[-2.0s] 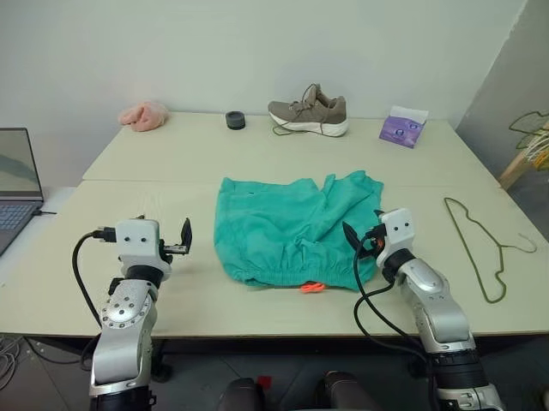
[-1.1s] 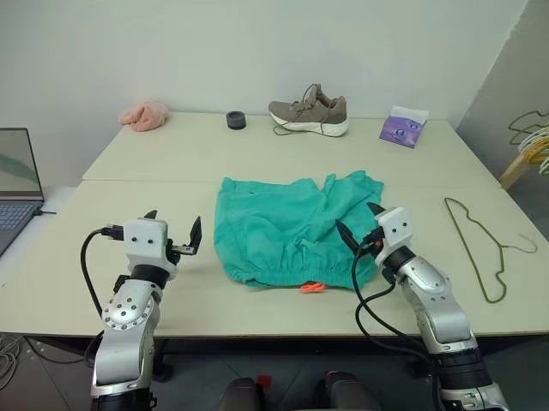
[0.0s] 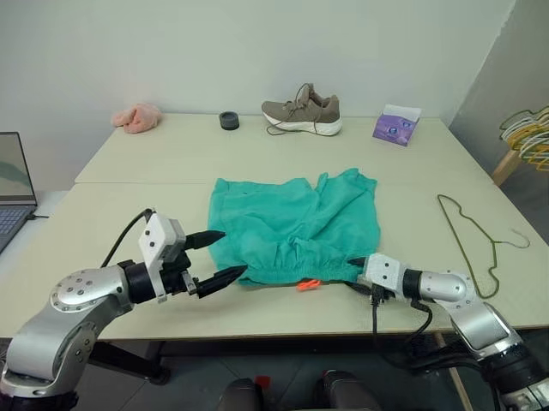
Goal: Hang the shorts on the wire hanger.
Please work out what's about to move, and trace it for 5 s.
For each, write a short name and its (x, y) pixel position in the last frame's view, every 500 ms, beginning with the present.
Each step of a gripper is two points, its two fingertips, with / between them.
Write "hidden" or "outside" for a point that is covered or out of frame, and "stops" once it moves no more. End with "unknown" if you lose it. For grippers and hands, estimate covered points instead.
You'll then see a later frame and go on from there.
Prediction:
teal shorts: (293, 228) (311, 208) (314, 211) (310, 211) (312, 211) (314, 208) (313, 210) (312, 213) (310, 214) (309, 217) (330, 229)
green wire hanger: (479, 243) (479, 242) (480, 242) (476, 240) (478, 241) (480, 242) (477, 240) (469, 235) (457, 229) (451, 225) (454, 222)
left gripper: (226, 234)/(248, 266) (224, 234)/(246, 265) (222, 235)/(244, 265) (208, 234)/(229, 261) (205, 232)/(226, 258) (207, 224)/(230, 249) (214, 206)/(237, 235) (223, 199)/(238, 222) (233, 202)/(240, 212) (235, 212)/(236, 217) (252, 277)/(252, 283)
right gripper: (342, 281)/(347, 261) (388, 203)/(389, 198) (399, 249)/(389, 218) (351, 275)/(345, 236) (311, 271)/(310, 241) (306, 260)/(306, 250) (311, 260)/(312, 252) (314, 265)/(316, 255) (317, 268)/(318, 257) (331, 261)/(333, 250) (388, 212)/(388, 205)

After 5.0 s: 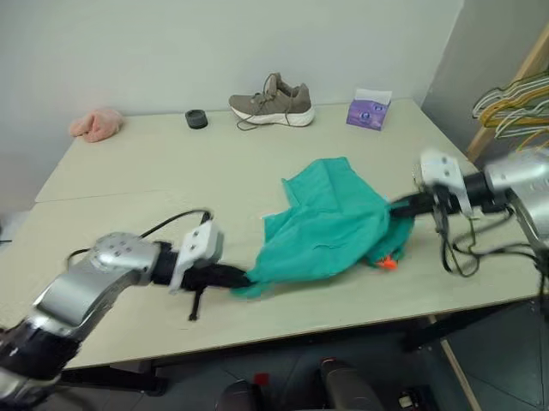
teal shorts: (330, 229) (287, 69) (266, 140) (272, 217) (283, 248) (282, 252) (282, 250) (282, 247) (276, 245) stops
green wire hanger: (454, 222) (451, 213) (447, 221) (465, 228) (469, 231) (469, 231) (470, 232) (471, 232) (461, 228) (456, 225) (450, 226)
left gripper: (252, 277)/(252, 283) (182, 0)/(184, 6) (215, 176)/(215, 180) (221, 297)/(221, 301) (207, 337)/(207, 347) (211, 331)/(211, 360) (237, 285)/(240, 324) (262, 240)/(268, 288) (275, 215)/(287, 257) (282, 211)/(292, 253) (274, 206)/(285, 248)
right gripper: (388, 212)/(388, 205) (300, 24)/(300, 17) (312, 137)/(312, 129) (322, 254)/(322, 247) (354, 293)/(350, 282) (358, 301)/(347, 276) (359, 263)/(363, 236) (360, 225)/(378, 197) (413, 213)/(446, 205) (455, 228)/(482, 224) (452, 232)/(461, 228)

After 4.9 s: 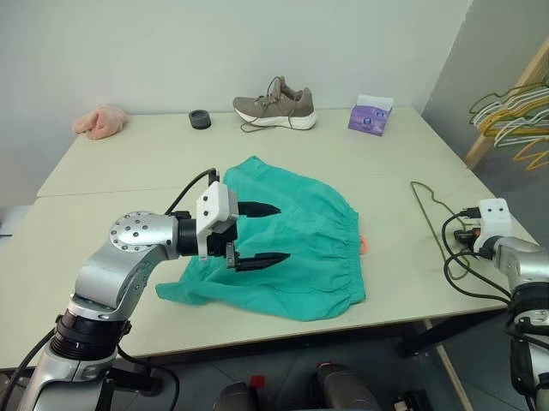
green wire hanger: (453, 226) (440, 225) (396, 183) (385, 211) (378, 208) stops
left gripper: (281, 211)/(291, 254) (247, 187)/(263, 223) (226, 165)/(248, 191) (236, 192)/(252, 221) (255, 202)/(266, 239) (256, 202)/(267, 241) (260, 201)/(271, 240) (264, 201)/(276, 239) (267, 201)/(279, 238) stops
right gripper: (454, 233)/(463, 229) (447, 227)/(453, 223) (399, 162)/(402, 156) (398, 187)/(401, 182) (400, 218)/(403, 200) (389, 227)/(405, 205) (401, 220)/(415, 204) (413, 212)/(425, 203) (415, 208)/(427, 203) (425, 217)/(432, 210) (427, 232)/(435, 215)

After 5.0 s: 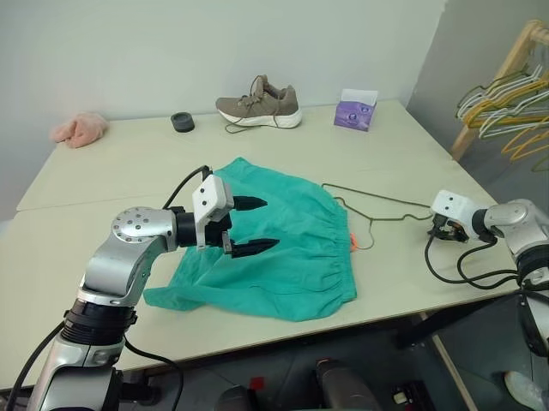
teal shorts: (265, 246) (265, 246) (265, 246) (265, 246) (269, 245) (270, 242) (271, 241) (274, 241) (276, 241) (274, 241) (271, 240)
green wire hanger: (375, 209) (375, 209) (373, 208) (368, 213) (384, 235) (392, 240) (392, 238) (410, 237) (428, 236) (432, 228) (400, 225)
left gripper: (269, 203)/(280, 241) (269, 202)/(282, 240) (269, 202)/(282, 240) (270, 199)/(283, 238) (272, 200)/(284, 238) (273, 200)/(285, 238) (276, 203)/(287, 241) (271, 193)/(285, 230) (265, 184)/(283, 218) (259, 172)/(280, 203) (249, 160)/(266, 195)
right gripper: (427, 232)/(435, 215) (413, 212)/(425, 205) (413, 213)/(418, 210) (407, 224)/(413, 220) (425, 256)/(431, 247) (437, 264)/(441, 246) (383, 263)/(395, 234) (399, 253)/(408, 234) (415, 244)/(421, 234) (419, 230)/(422, 227) (390, 230)/(391, 227)

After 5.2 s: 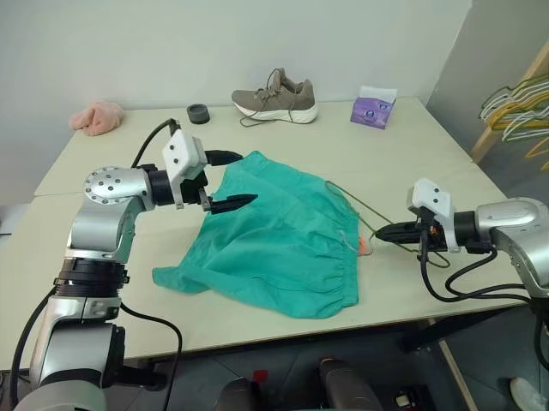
teal shorts: (272, 240) (269, 240) (266, 240) (262, 241) (261, 241) (260, 241) (260, 241) (258, 241) (260, 242) (261, 246) (265, 246)
green wire hanger: (383, 228) (355, 235) (342, 240) (338, 242) (335, 238) (331, 234) (328, 226) (323, 215) (383, 227) (411, 236) (419, 237)
left gripper: (244, 157)/(258, 195) (277, 182)/(278, 224) (294, 196)/(291, 227) (292, 212)/(291, 217) (288, 216)/(287, 221) (283, 220)/(282, 225) (278, 219)/(279, 226) (275, 201)/(281, 222) (214, 220)/(226, 239) (244, 265)/(250, 284) (251, 261)/(260, 282)
right gripper: (374, 235)/(375, 232) (354, 247)/(354, 243) (343, 254)/(344, 251) (343, 256)/(344, 251) (354, 247)/(355, 236) (365, 239)/(367, 221) (369, 228)/(371, 215) (367, 226)/(369, 221) (425, 255)/(426, 251) (434, 296)/(435, 293) (432, 298)/(433, 295)

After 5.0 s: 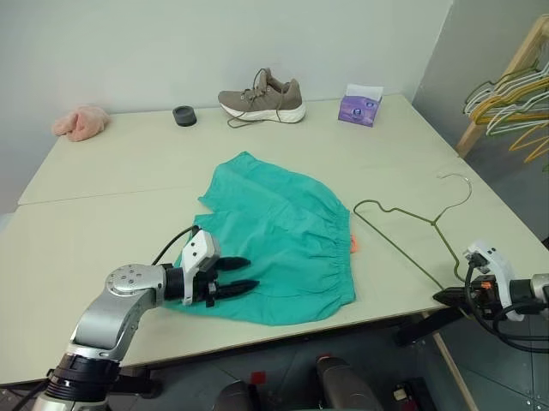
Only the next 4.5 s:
teal shorts: (265, 246) (265, 245) (261, 244) (257, 243) (254, 239) (251, 225) (243, 217) (237, 223) (233, 226) (233, 228)
green wire hanger: (419, 237) (409, 239) (389, 238) (369, 237) (350, 231) (334, 202) (308, 186) (284, 212) (279, 219) (278, 219)
left gripper: (251, 261)/(260, 282) (247, 233)/(258, 253) (250, 230)/(261, 250) (254, 232)/(265, 252) (258, 233)/(269, 253) (260, 229)/(271, 249) (220, 160)/(244, 191) (223, 159)/(232, 200) (241, 196)/(238, 227) (238, 215)/(237, 226)
right gripper: (432, 298)/(433, 295) (423, 305)/(424, 302) (405, 306)/(406, 302) (386, 304)/(387, 301) (364, 296)/(365, 292) (331, 259)/(332, 255) (328, 239)/(329, 236) (325, 237)/(327, 233) (323, 237)/(324, 231) (325, 239)/(326, 228)

